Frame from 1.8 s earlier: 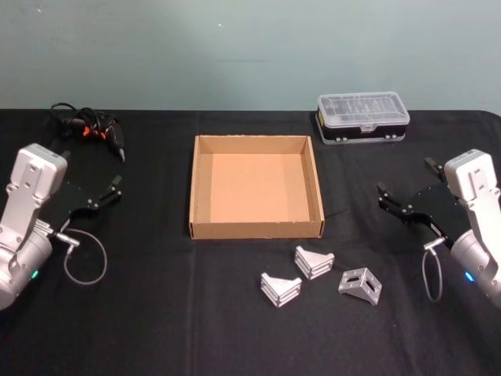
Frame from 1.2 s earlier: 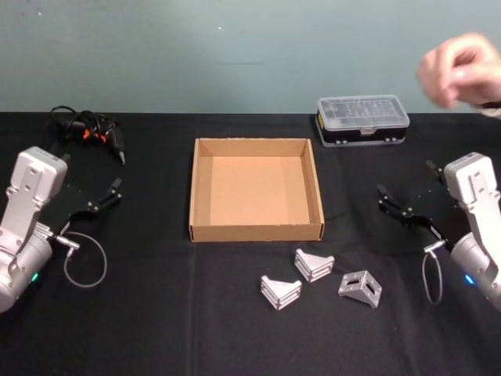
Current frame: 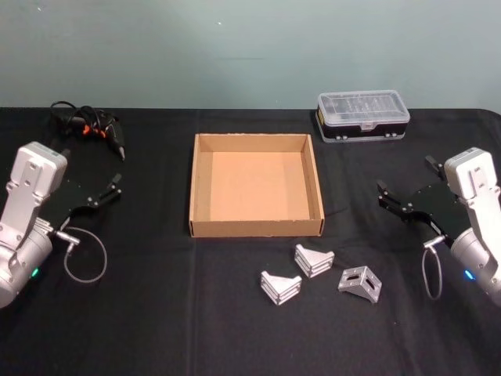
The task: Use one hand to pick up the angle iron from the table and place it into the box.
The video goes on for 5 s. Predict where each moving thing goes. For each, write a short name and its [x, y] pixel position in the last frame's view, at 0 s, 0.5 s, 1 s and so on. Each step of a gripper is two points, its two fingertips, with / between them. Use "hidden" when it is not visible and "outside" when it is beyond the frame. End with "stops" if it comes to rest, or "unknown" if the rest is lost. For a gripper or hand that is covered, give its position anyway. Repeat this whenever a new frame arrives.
silver slotted angle bracket: [361, 285] [361, 285] [361, 285] [361, 285] [361, 285] [361, 285] [362, 279] [363, 268] [364, 258] [347, 206] [318, 171]
robot's right gripper: [383, 187]/[427, 163] [383, 190]/[427, 166] [376, 219]/[417, 188] [370, 269]/[402, 229] [359, 294]/[386, 250] [349, 294]/[376, 254] [350, 293]/[375, 256] [355, 283]/[369, 264] [356, 274]/[370, 255] [347, 202]/[364, 183] [307, 173]/[324, 156]

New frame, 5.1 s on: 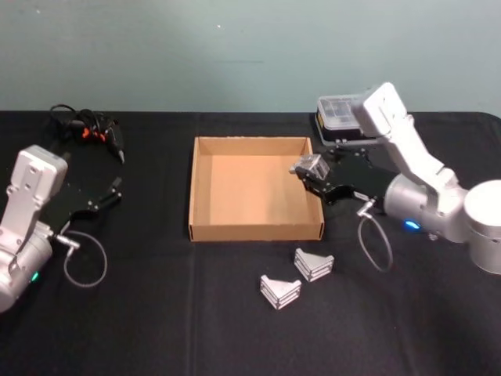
silver slotted angle bracket: [311, 168] [295, 159] [287, 162] [287, 173] [287, 183] stops
robot's right gripper: [302, 170]/[318, 153] [287, 160]/[303, 144] [277, 162]/[293, 148] [275, 165]/[289, 150] [270, 169]/[294, 146] [268, 172]/[298, 143] [286, 187]/[317, 153] [329, 244]/[358, 205] [334, 282]/[360, 240] [324, 286]/[350, 247] [316, 281]/[344, 243]

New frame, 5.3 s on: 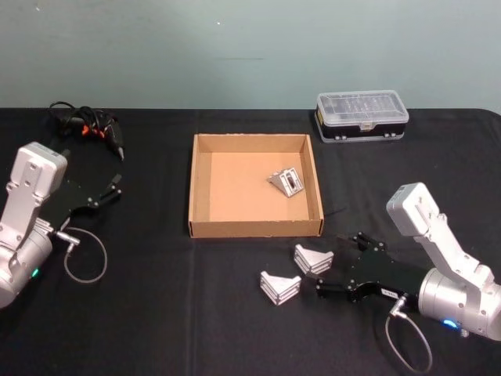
silver angle bracket: [314, 262] [314, 262] [314, 262] [314, 262] [314, 262] [312, 246] [286, 190] [261, 177] [256, 180] [255, 184] [255, 187]
robot's right gripper: [312, 279]/[341, 242] [307, 276]/[337, 241] [306, 277]/[337, 243] [310, 271]/[333, 247] [314, 268]/[329, 251] [312, 258]/[329, 240] [286, 196]/[303, 179] [255, 183]/[272, 168] [251, 182]/[267, 169] [249, 182]/[265, 169] [244, 187]/[270, 165]

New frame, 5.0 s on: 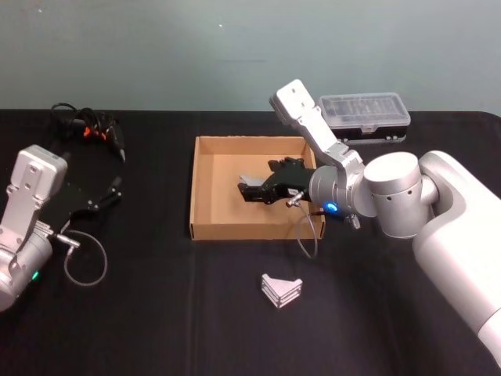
silver angle bracket: [280, 289] [280, 289] [280, 289] [280, 289] [280, 289] [280, 289] [280, 289] [280, 289] [280, 289] [280, 288] [276, 268]
robot's right gripper: [244, 187]/[270, 165] [241, 189]/[274, 164] [263, 195]/[296, 167] [290, 241]/[322, 207] [288, 304]/[316, 262] [274, 306]/[303, 264] [270, 301]/[300, 262] [267, 301]/[297, 262] [270, 296]/[294, 266] [274, 290]/[290, 271] [270, 280]/[286, 260]

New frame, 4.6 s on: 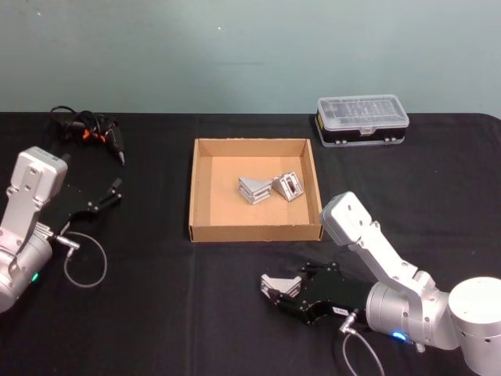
silver angle bracket: [280, 288] [275, 263] [284, 195] [282, 160] [273, 154] [266, 159] [260, 168] stops
robot's right gripper: [274, 290]/[290, 271] [269, 270]/[284, 250] [277, 195]/[295, 179] [276, 159]/[293, 146] [264, 155]/[281, 143] [262, 156]/[278, 144] [255, 160]/[284, 139] [254, 161]/[287, 138] [254, 160]/[287, 136] [261, 170]/[295, 144] [281, 198]/[318, 169]

